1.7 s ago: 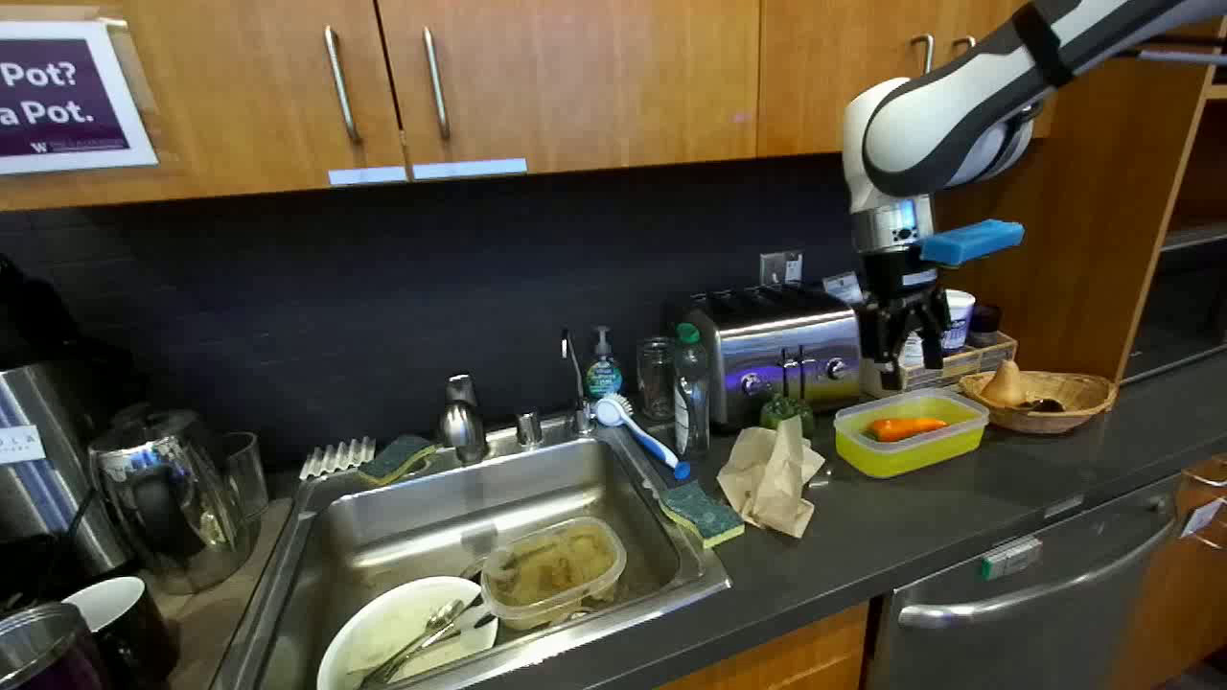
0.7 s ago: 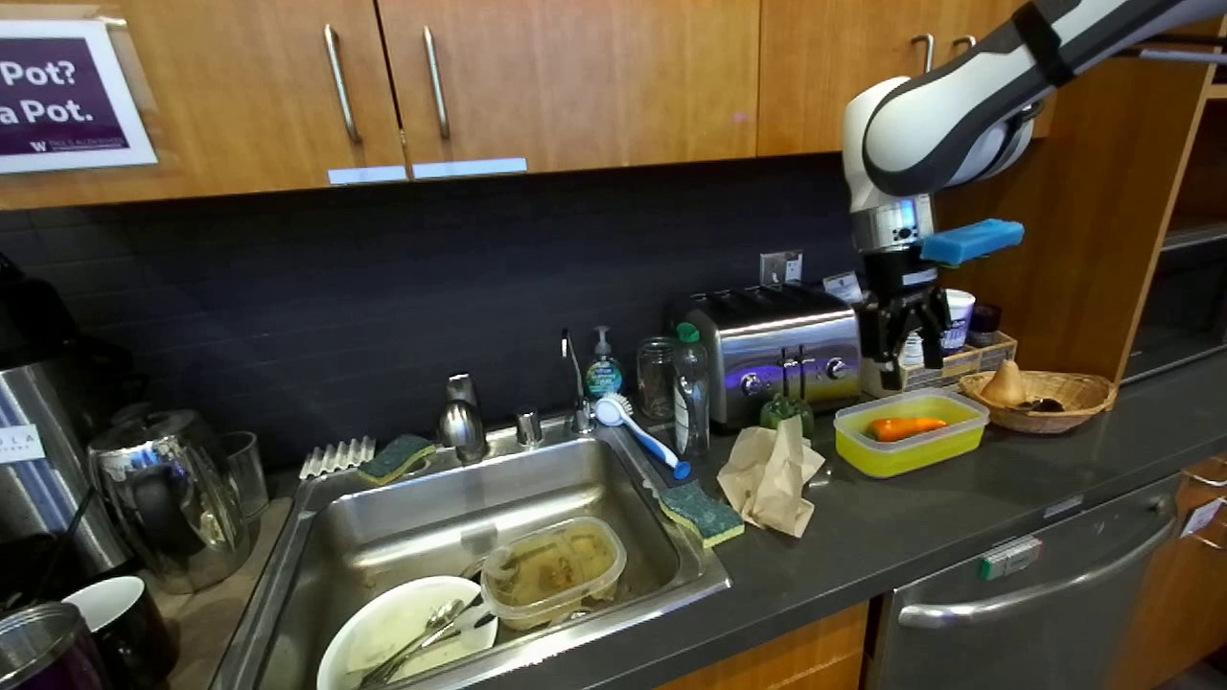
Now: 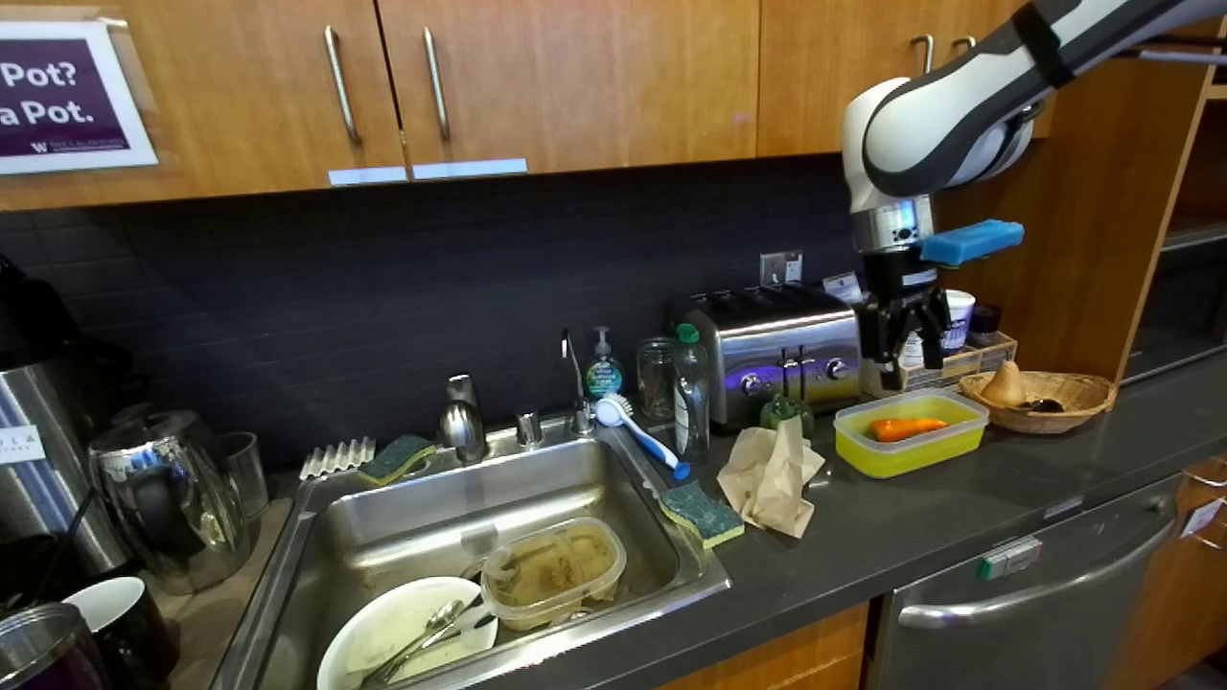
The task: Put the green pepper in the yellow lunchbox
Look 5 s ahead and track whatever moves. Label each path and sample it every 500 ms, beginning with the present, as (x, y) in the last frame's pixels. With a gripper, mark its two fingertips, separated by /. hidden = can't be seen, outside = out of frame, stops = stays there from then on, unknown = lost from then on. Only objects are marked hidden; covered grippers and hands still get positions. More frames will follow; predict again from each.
gripper: (933, 369)/(895, 388) (899, 372)/(866, 390) (855, 382)/(833, 401) (825, 378)/(804, 397) (809, 376)/(781, 393) (811, 386)/(779, 401) (811, 398)/(776, 411) (807, 400)/(773, 412) (808, 401)/(773, 413) (809, 409)/(774, 422) (804, 417)/(772, 431)

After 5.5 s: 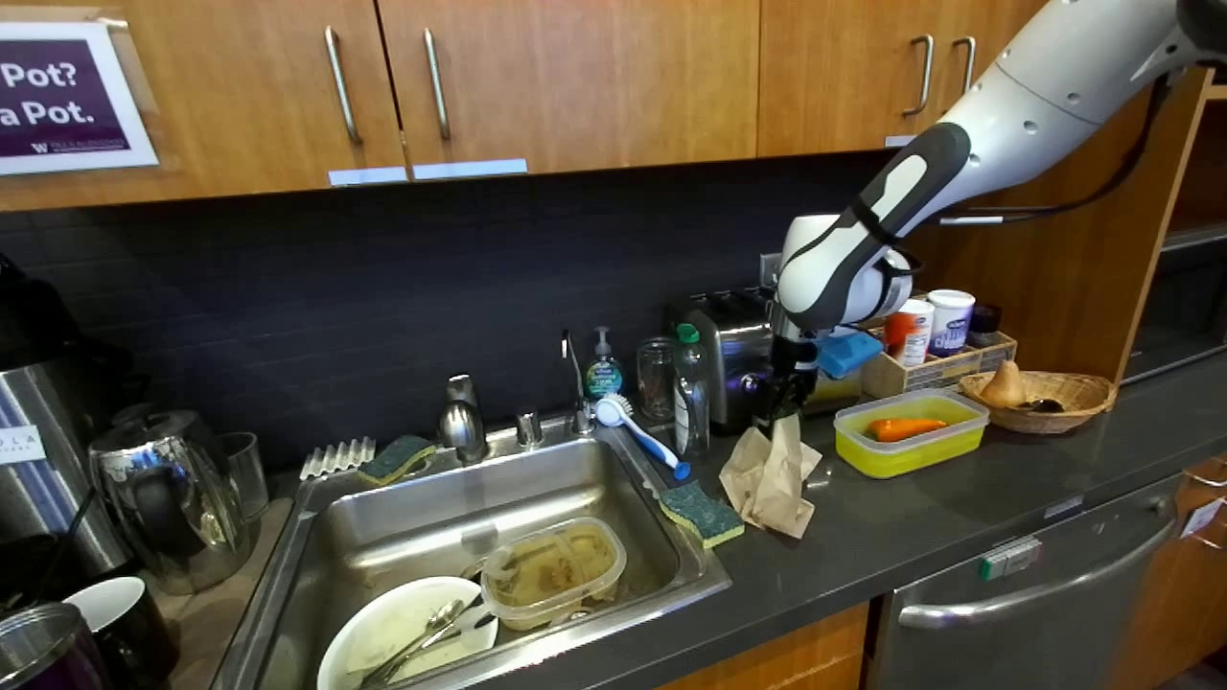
green pepper: (786, 422) (785, 423) (783, 425) (782, 423) (782, 418) (785, 410) (787, 408) (788, 408) (791, 408) (804, 407) (829, 403)
gripper: (791, 419)/(765, 436) (785, 418)/(762, 433) (785, 418)/(762, 433) (784, 417)/(759, 432) (791, 410)/(765, 425) (798, 404)/(771, 419) (800, 404)/(773, 420) (800, 405)/(773, 420) (802, 405)/(774, 420) (820, 400)/(788, 415) (847, 391)/(812, 406)

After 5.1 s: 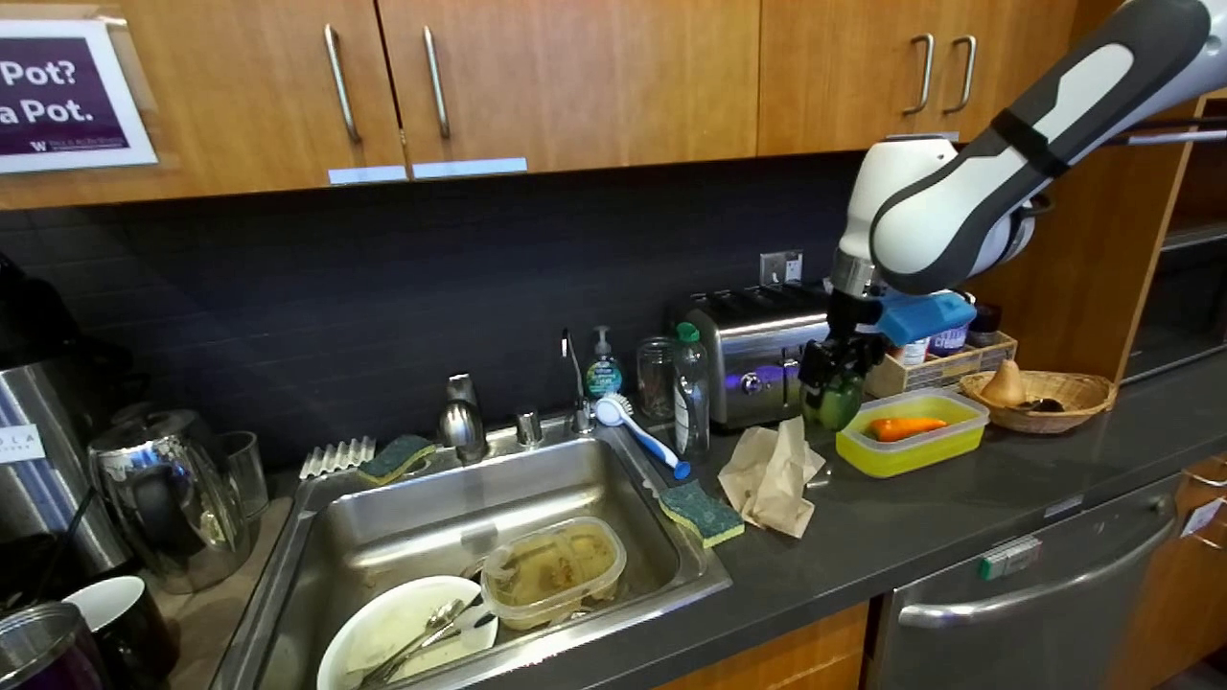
green pepper: (832, 402) (854, 405) (876, 408) (878, 427) (875, 440) (870, 443) (864, 435) (861, 406) (862, 403) (873, 405) (886, 409)
yellow lunchbox: (911, 433) (911, 433) (911, 433) (905, 425) (930, 444) (952, 465) (951, 472) (939, 475) stops
orange carrot: (903, 427) (904, 428) (905, 429) (912, 421) (937, 448) (953, 474) (947, 479) (936, 477) stops
gripper: (851, 392)/(815, 406) (878, 398)/(838, 408) (895, 403)/(853, 410) (900, 420)/(859, 431) (889, 430)/(852, 446) (885, 433)/(848, 449) (881, 426)/(845, 441) (878, 397)/(841, 410) (880, 394)/(843, 408) (893, 396)/(854, 407) (908, 403)/(867, 412)

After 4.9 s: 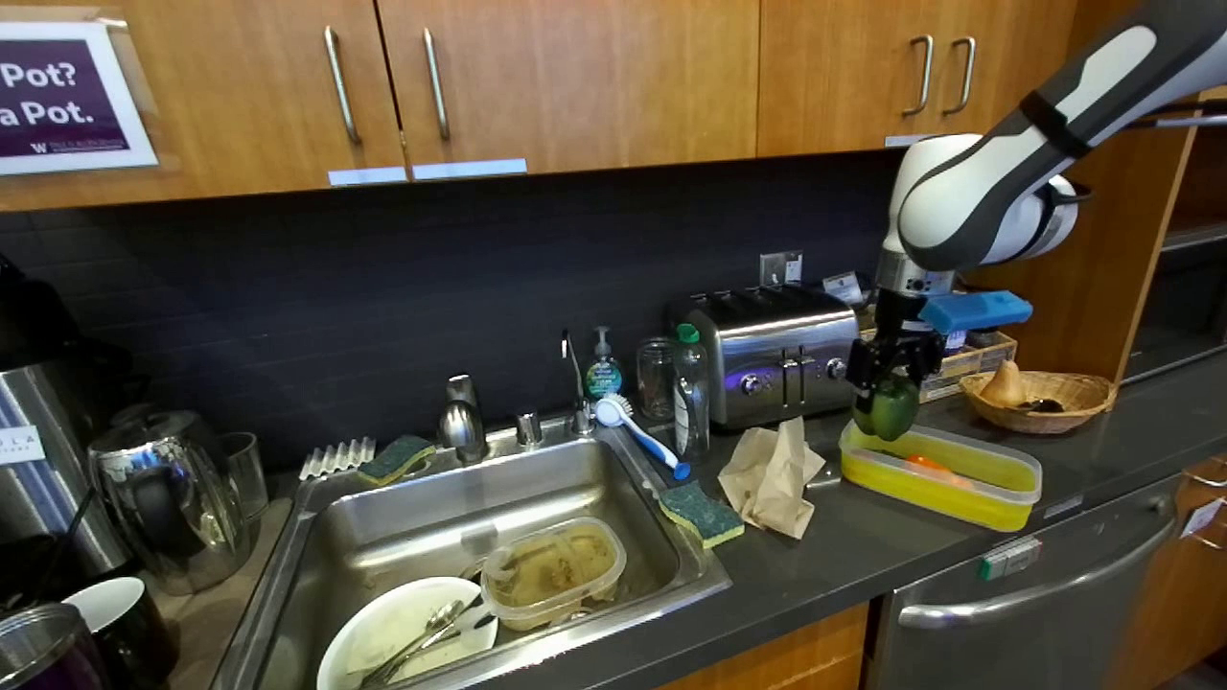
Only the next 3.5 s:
green pepper: (886, 408) (888, 411) (890, 422) (884, 430) (890, 439) (890, 440) (897, 448) (897, 448)
orange carrot: (936, 477) (936, 477) (936, 475) (934, 475) (938, 475) (941, 476) (960, 479) (960, 479)

